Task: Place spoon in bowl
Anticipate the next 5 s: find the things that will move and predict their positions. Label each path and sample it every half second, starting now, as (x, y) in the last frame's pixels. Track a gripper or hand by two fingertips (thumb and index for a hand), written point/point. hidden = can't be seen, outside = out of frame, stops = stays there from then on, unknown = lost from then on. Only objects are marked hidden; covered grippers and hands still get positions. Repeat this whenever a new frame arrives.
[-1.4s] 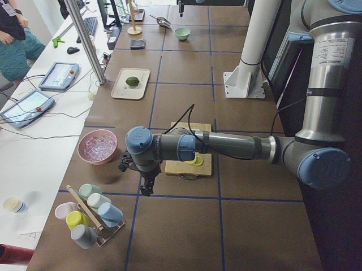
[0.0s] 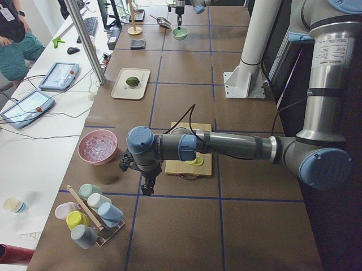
green bowl: (180, 33) (179, 44) (177, 55) (178, 64) (181, 70) (184, 76) (185, 79) stops
robot's left gripper: (152, 192)/(160, 173) (152, 192)/(159, 172) (150, 190)/(158, 171) (144, 186)/(154, 168) (142, 182)/(152, 164) (142, 182)/(151, 164) (142, 181)/(151, 164) (142, 175)/(152, 158) (143, 172)/(152, 156) (149, 160)/(156, 144) (164, 142)/(167, 127)
robot's right gripper: (179, 31)/(179, 31) (174, 35)/(174, 35) (173, 48)/(173, 47) (182, 63)/(182, 63) (185, 70)/(185, 69) (187, 73)/(187, 73) (185, 74)/(186, 71) (174, 52)/(175, 47) (169, 24)/(167, 18) (181, 7)/(177, 2) (187, 4)/outside

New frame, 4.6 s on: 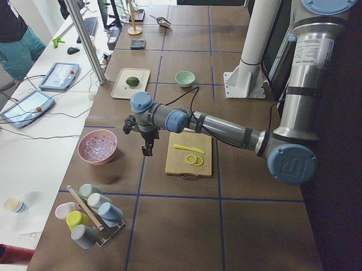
white spoon: (188, 130) (188, 130) (188, 130) (188, 130) (188, 130) (188, 130) (188, 130) (187, 124) (186, 118) (185, 102) (186, 87)
hand on the left: outside outside outside (5, 50)/(3, 53) (5, 49)/(3, 52) (5, 48)/(3, 50) outside outside (15, 41)/(12, 46) outside outside
hand on the right: outside outside outside (31, 27)/(34, 29) (31, 24)/(34, 26) (30, 21)/(34, 22) (27, 19)/(29, 21) (28, 24)/(30, 25) (29, 30)/(31, 31) (25, 25)/(28, 27) (22, 20)/(24, 22)
robot's left gripper: (151, 156)/(157, 141) (167, 140)/(170, 126) (180, 135)/(181, 122) (183, 136)/(185, 125) (183, 135)/(184, 127) (184, 135)/(185, 128) (184, 134)/(185, 129) (185, 132)/(185, 130) (185, 124)/(185, 122) (182, 103)/(182, 101) (186, 85)/(186, 83)

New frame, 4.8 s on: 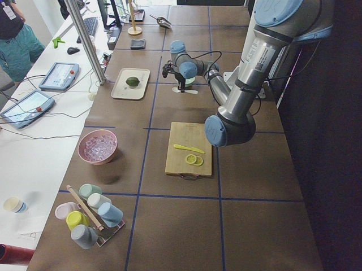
white spoon: (185, 91) (186, 84) (188, 77) (189, 76) (191, 78) hidden hidden (191, 78) stops
hand on the left: outside outside outside outside (10, 43)/(7, 47) (13, 43)/(10, 47) (14, 43)/(10, 47) (9, 39)/(7, 43) (8, 40)/(5, 44) (6, 41)/(4, 45) (4, 48)/(2, 51)
hand on the right: (22, 20)/(24, 22) outside outside outside (27, 25)/(29, 27) (26, 25)/(29, 27) (26, 26)/(29, 28) (28, 26)/(30, 29) (27, 24)/(29, 26) (26, 21)/(28, 24) (31, 22)/(34, 24)
robot's left gripper: (184, 93)/(184, 91) (187, 80)/(187, 79) (188, 77)/(188, 75) (187, 78)/(187, 75) (184, 82)/(185, 73) (174, 98)/(178, 89) (161, 129)/(168, 116) (159, 169)/(167, 151) (172, 190)/(177, 170) (178, 200)/(182, 179) (180, 202)/(183, 181)

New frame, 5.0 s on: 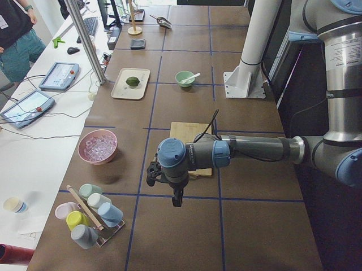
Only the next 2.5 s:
hand on the left: (3, 49)/(2, 52) (4, 56)/(2, 59) (4, 63)/(2, 67) outside outside outside
hand on the right: (32, 22)/(34, 24) (37, 27)/(41, 29) (42, 31)/(47, 33) (49, 32)/(55, 33) (57, 31)/(63, 32) (61, 30)/(68, 31)

